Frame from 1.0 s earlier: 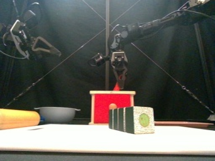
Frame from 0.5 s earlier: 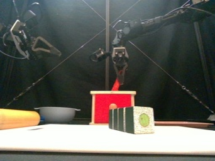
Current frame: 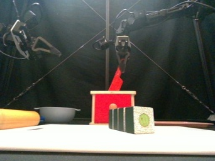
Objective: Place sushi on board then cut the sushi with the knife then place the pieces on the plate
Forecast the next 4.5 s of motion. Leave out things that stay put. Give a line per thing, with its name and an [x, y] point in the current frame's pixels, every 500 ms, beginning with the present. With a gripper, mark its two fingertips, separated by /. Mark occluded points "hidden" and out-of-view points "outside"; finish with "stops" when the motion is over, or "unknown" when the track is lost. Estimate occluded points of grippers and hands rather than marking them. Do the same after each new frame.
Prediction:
red plastic knife: [114, 83] [114, 70] [119, 67] [121, 57] [123, 58] [122, 62] [117, 68] [116, 70] [115, 70] [115, 71]
robot's left gripper: [53, 55]/[53, 55] [53, 55]/[53, 55] [53, 55]/[53, 55] [53, 55]/[53, 55] [55, 50]/[55, 50] [59, 51]/[56, 46] [69, 59]/[64, 50] [77, 70]/[73, 61] [84, 75]/[80, 67] [84, 80]/[80, 72]
robot's right gripper: [119, 68]/[119, 69] [120, 57]/[120, 57] [127, 51]/[127, 52] [135, 42]/[135, 43] [144, 49]/[143, 50] [145, 54]/[145, 55] [142, 59]/[141, 60] [142, 60]/[142, 61] [142, 63]/[141, 64] [141, 62]/[141, 63]

